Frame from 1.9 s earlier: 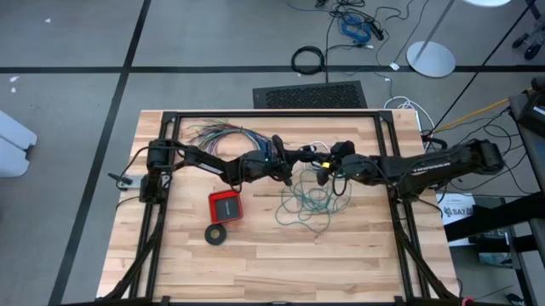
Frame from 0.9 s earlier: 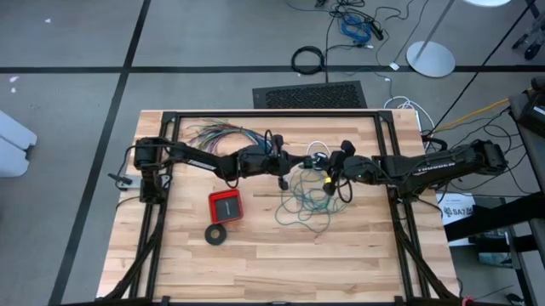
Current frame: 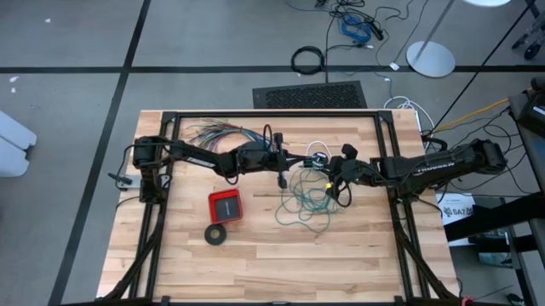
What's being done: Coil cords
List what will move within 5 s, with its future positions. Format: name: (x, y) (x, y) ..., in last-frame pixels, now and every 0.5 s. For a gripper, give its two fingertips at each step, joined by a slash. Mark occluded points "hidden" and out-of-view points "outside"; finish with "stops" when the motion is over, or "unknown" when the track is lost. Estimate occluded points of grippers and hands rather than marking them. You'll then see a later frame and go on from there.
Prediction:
robot's right gripper: (321, 170)/(322, 168) (326, 171)/(327, 169) (326, 172)/(327, 170) (324, 175)/(324, 173) (322, 175)/(323, 173) (323, 174)/(323, 173) (311, 166)/(311, 166) (305, 158)/(305, 158) (301, 159)/(301, 159) (299, 161)/(299, 161) (302, 164)/(302, 164)

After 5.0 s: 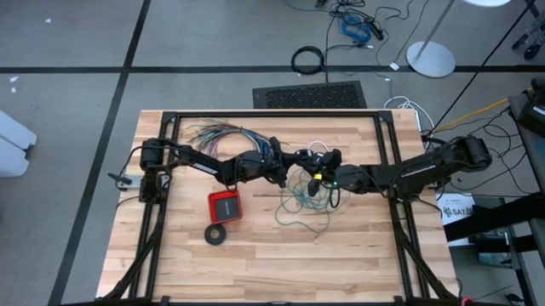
robot's right gripper: (302, 164)/(302, 164) (317, 165)/(317, 165) (322, 165)/(322, 165) (326, 172)/(327, 169) (320, 176)/(322, 172) (320, 181)/(322, 177) (324, 177)/(326, 173) (320, 178)/(322, 175) (321, 177)/(322, 176) (322, 167)/(322, 167) (308, 160)/(308, 160)

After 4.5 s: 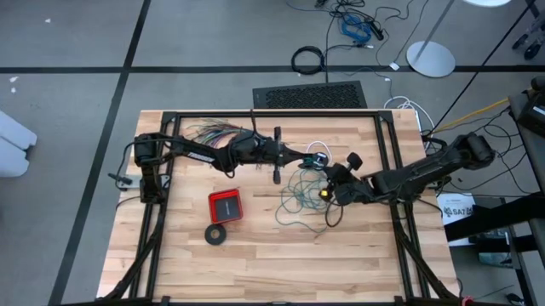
black spool with green cord: (307, 162) (308, 158) (308, 154) (307, 150) (304, 147) (302, 149) (299, 153) stops
robot's right gripper: (322, 167)/(322, 167) (308, 160)/(308, 160) (301, 157)/(301, 157) (298, 158)/(298, 158) (295, 157)/(295, 157) (299, 160)/(299, 160) (314, 158)/(314, 158) (315, 173)/(315, 172) (307, 182)/(308, 179) (294, 181)/(297, 176) (294, 175)/(297, 171)

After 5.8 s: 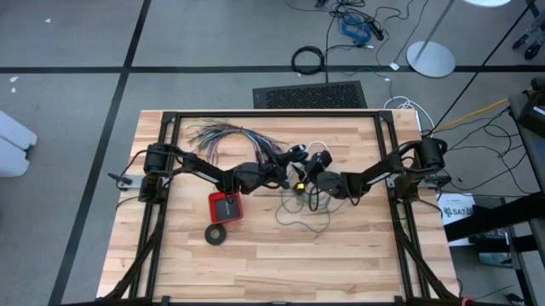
robot's right gripper: (293, 164)/(297, 160) (299, 162)/(302, 158) (298, 162)/(301, 159) (305, 165)/(307, 162) (304, 165)/(307, 162) (310, 164)/(313, 162) (302, 175)/(305, 172) (300, 175)/(302, 172) (301, 175)/(304, 171) (299, 181)/(303, 174) (301, 174)/(304, 169)

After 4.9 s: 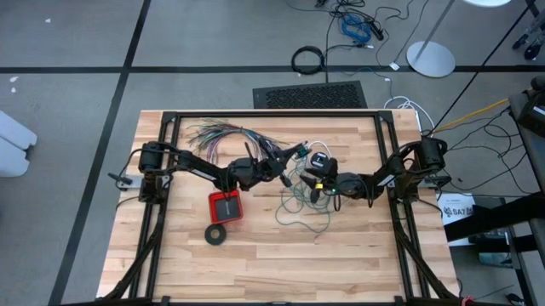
robot's left gripper: (297, 149)/(297, 149) (297, 150)/(297, 150) (297, 150)/(297, 150) (297, 150)/(297, 150) (296, 151)/(296, 151) (296, 150)/(296, 150) (296, 150)/(296, 150) (297, 148)/(297, 148) (305, 143)/(305, 143) (301, 136)/(301, 136) (296, 144)/(296, 144)
robot's right gripper: (301, 176)/(305, 170) (301, 172)/(304, 169) (303, 173)/(303, 172) (302, 173)/(302, 173) (290, 177)/(290, 177) (295, 175)/(295, 175) (296, 199)/(296, 199) (307, 212)/(307, 211) (306, 204)/(307, 200) (315, 207)/(316, 203) (317, 194)/(319, 190)

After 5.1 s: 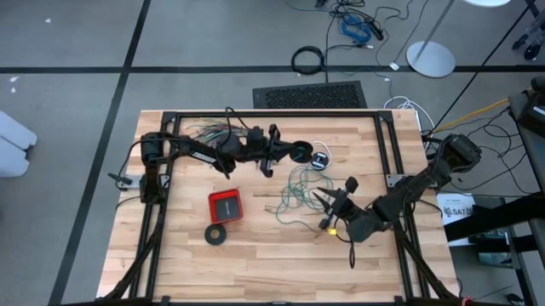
black spool with green cord: (301, 152) (300, 166) (301, 172) (301, 174) (304, 169) (309, 161) (311, 155) (312, 155) (315, 159) stops
robot's left gripper: (297, 147)/(297, 147) (297, 161)/(297, 161) (298, 166)/(298, 166) (298, 169)/(298, 169) (300, 166)/(300, 166) (301, 153)/(301, 153) (301, 150)/(301, 150) (306, 152)/(306, 152) (307, 157)/(307, 157) stops
robot's right gripper: (314, 192)/(317, 188) (307, 190)/(309, 186) (306, 186)/(309, 183) (306, 184)/(309, 181) (307, 178)/(307, 178) (304, 177)/(304, 177) (300, 174)/(300, 174) (296, 176)/(296, 176) (293, 180)/(293, 180) (302, 186)/(305, 182) (317, 185)/(322, 181)

